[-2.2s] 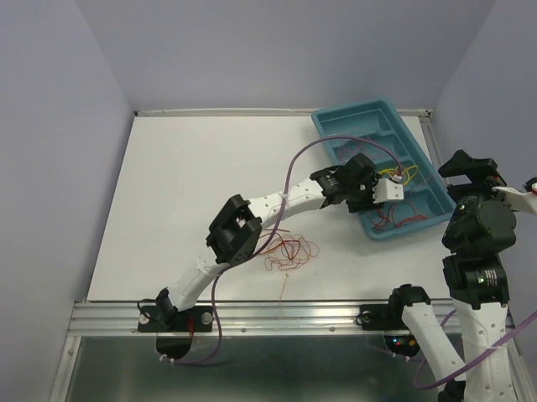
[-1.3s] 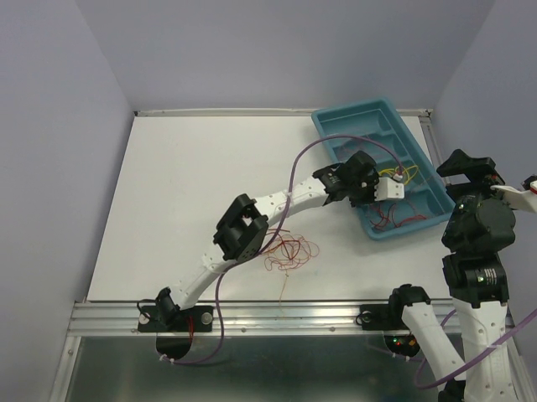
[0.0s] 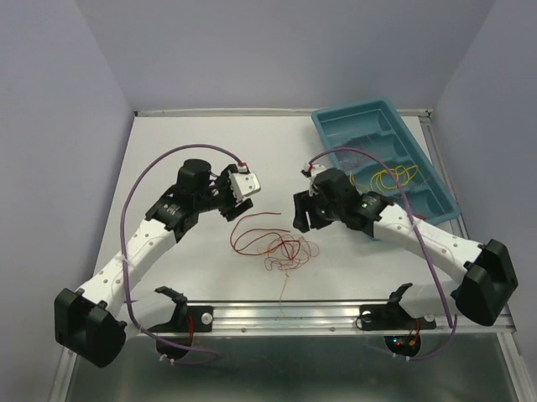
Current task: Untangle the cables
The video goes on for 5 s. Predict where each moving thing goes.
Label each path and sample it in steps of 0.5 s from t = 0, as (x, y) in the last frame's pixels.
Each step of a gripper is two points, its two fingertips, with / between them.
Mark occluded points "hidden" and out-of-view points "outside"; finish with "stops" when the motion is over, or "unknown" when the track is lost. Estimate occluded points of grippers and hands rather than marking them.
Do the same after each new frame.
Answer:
thick red cable: (263, 238) (263, 238) (263, 238) (263, 238) (263, 238) (257, 220) (247, 210) (236, 213) stops
thin orange wire: (284, 260) (284, 260) (284, 260) (284, 260) (284, 259) (256, 209) (225, 176) (201, 173) (200, 173) (212, 180) (213, 180)
thin red wire: (300, 250) (300, 250) (298, 250) (299, 249) (300, 246) (302, 204) (310, 168) (323, 151) (372, 115) (351, 94) (354, 108)
thin red wire: (285, 252) (285, 252) (285, 252) (285, 252) (285, 252) (271, 210) (251, 183) (232, 183) (221, 189) stops
robot's left gripper: (243, 184)/(252, 205) (255, 200)/(259, 220) (274, 211)/(275, 228) (291, 225)/(291, 238) (292, 234)/(292, 241) (258, 180)/(258, 180) (212, 151)/(212, 151) (177, 147)/(177, 147) (175, 148)/(175, 148) (194, 151)/(194, 151) (195, 152)/(195, 152)
robot's right gripper: (295, 223)/(310, 217) (303, 245)/(311, 242) (303, 244)/(303, 244) (310, 236)/(310, 236) (313, 229)/(313, 229) (340, 206)/(340, 206) (364, 181)/(364, 181) (420, 134)/(420, 134) (399, 92)/(399, 92) (389, 44)/(389, 44) (400, 49)/(400, 49)

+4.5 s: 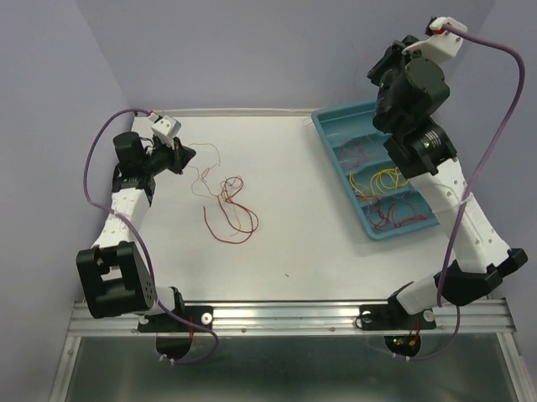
thin orange wire: (212, 180) (213, 180) (213, 181) (214, 181) (215, 182) (218, 181) (220, 181) (221, 177) (214, 150) (202, 122) (212, 117)
thin red wire: (351, 94) (354, 108) (357, 121) (359, 135) (357, 150) (358, 156) stops
robot's left gripper: (194, 151)/(194, 151) (195, 152)/(195, 152) (197, 154)/(197, 154) (198, 154)/(198, 154) (201, 155)/(201, 155) (204, 155)/(204, 155) (211, 158)/(211, 158) (211, 152)/(211, 152) (208, 123)/(208, 123) (172, 45)/(172, 45) (202, 70)/(202, 70)
robot's right gripper: (389, 44)/(389, 44) (400, 49)/(400, 49) (385, 72)/(385, 72) (384, 90)/(384, 90) (374, 136)/(374, 136) (360, 158)/(360, 158) (363, 137)/(377, 144) (283, 156)/(303, 151) (224, 219)/(238, 204) (235, 224)/(244, 215) (241, 217)/(257, 198)

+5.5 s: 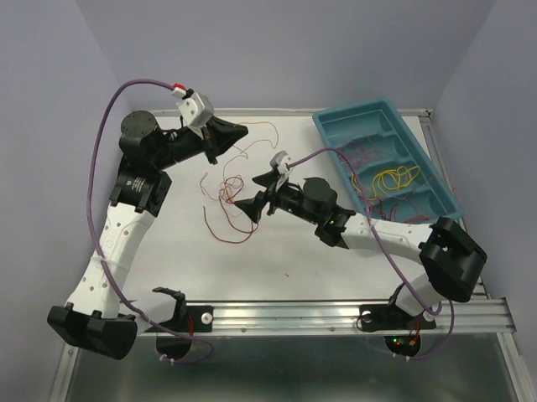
thin orange wire: (248, 151) (253, 155) (260, 159) (276, 175) (298, 199) (298, 181) (287, 194) (284, 191) (286, 194) (313, 175) (366, 140)
robot's left gripper: (248, 129)/(248, 129) (254, 133)/(254, 133) (253, 132)/(253, 132) (286, 159)/(287, 160) (301, 168)/(301, 169) (298, 167)/(299, 167) (294, 167)/(295, 167) (294, 172)/(295, 173) (296, 174)/(296, 174) (279, 150)/(292, 167) (277, 148)/(289, 165)
robot's right gripper: (234, 201)/(250, 180) (227, 200)/(236, 185) (232, 194)/(232, 194) (280, 167)/(280, 167) (299, 173)/(302, 172) (289, 186)/(313, 178) (289, 191)/(316, 180) (281, 191)/(308, 178) (291, 180)/(291, 180) (325, 163)/(325, 163) (379, 124)/(379, 124)

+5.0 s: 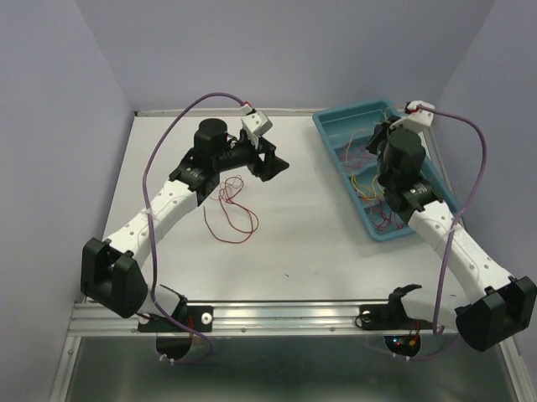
thick red cable: (232, 211) (232, 211) (232, 211) (232, 211) (232, 211) (233, 211) (234, 210) (238, 211) (243, 209) (276, 194) (349, 171)
thin orange wire: (366, 140) (394, 144) (393, 168) (395, 170) (397, 173) stops
thin red wire: (220, 189) (220, 189) (220, 189) (220, 189) (220, 189) (221, 189) (223, 188) (230, 189) (230, 185) (217, 167) (196, 166)
robot's left gripper: (277, 148)/(289, 165) (278, 149)/(290, 166) (278, 149)/(290, 166) (278, 149)/(290, 166) (265, 156)/(279, 176) (186, 153)/(207, 165) (199, 167)/(215, 177) (220, 179)/(233, 190) (229, 184)/(229, 184) (185, 153)/(185, 153) (185, 160)/(185, 160)
robot's right gripper: (379, 124)/(379, 124) (419, 124)/(419, 124) (397, 157)/(397, 157) (387, 166)/(398, 179) (361, 167)/(381, 179) (261, 227)/(280, 215) (247, 209)/(247, 208) (247, 207)/(247, 207) (252, 207)/(252, 207) (315, 183)/(315, 183) (357, 151)/(357, 151)

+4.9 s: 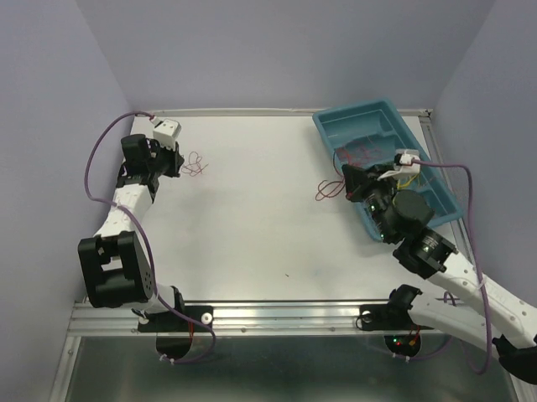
thick red cable: (339, 178) (389, 142) (439, 136) (452, 160) (398, 156) (386, 124) (397, 162) (403, 187) (389, 206) (382, 214) (383, 218)
thin red wire: (194, 165) (204, 172) (227, 176) (286, 177) (302, 180) (290, 187) (294, 186) (290, 189) stops
robot's left gripper: (183, 159)/(183, 159) (194, 159)/(194, 159) (215, 167)/(215, 167) (264, 154)/(264, 154) (287, 157)/(287, 157) (285, 162)/(285, 162) (284, 165)/(284, 165) (282, 167)/(282, 167) stops
robot's right gripper: (345, 163)/(345, 163) (417, 112)/(417, 112) (472, 88)/(472, 88) (484, 124)/(484, 124) (423, 101)/(423, 101) (415, 75)/(415, 75) (421, 115)/(421, 115) (426, 157)/(426, 157) (411, 194)/(411, 194) (400, 205)/(400, 205) (399, 209)/(399, 209)

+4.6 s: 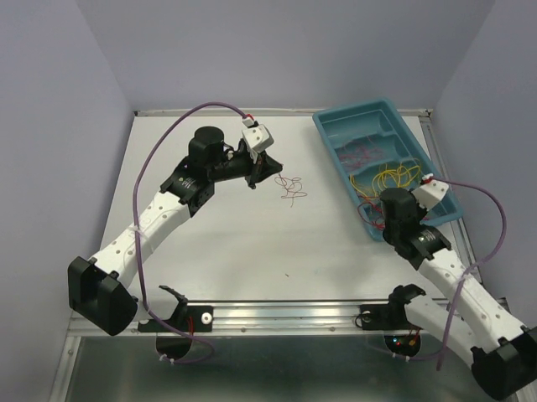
thick red cable: (381, 215) (384, 218) (385, 220) (385, 220) (385, 220) (383, 217) (382, 214) (383, 213) (386, 211) (389, 212) (394, 214)
thin red wire: (290, 188) (291, 191) (292, 193) (295, 197) (303, 209) (301, 205) (298, 202) (298, 202) (298, 202) (300, 205) (338, 193)
robot's left gripper: (283, 168)/(283, 168) (284, 171)/(284, 171) (284, 172)/(284, 172) (286, 174)/(286, 174) (295, 184)/(295, 184) (294, 182)/(294, 182) (293, 182)/(293, 182) (293, 181)/(293, 181) (293, 182)/(293, 182) (295, 185)/(295, 185) (338, 169)/(338, 169)
robot's right gripper: (404, 205)/(404, 205) (396, 209)/(396, 209) (395, 181)/(408, 191) (407, 195)/(424, 217) (386, 203)/(396, 224) (382, 213)/(388, 237) (380, 229)/(380, 229) (387, 225)/(387, 225) (385, 223)/(385, 223) (388, 199)/(388, 199) (391, 173)/(409, 184)

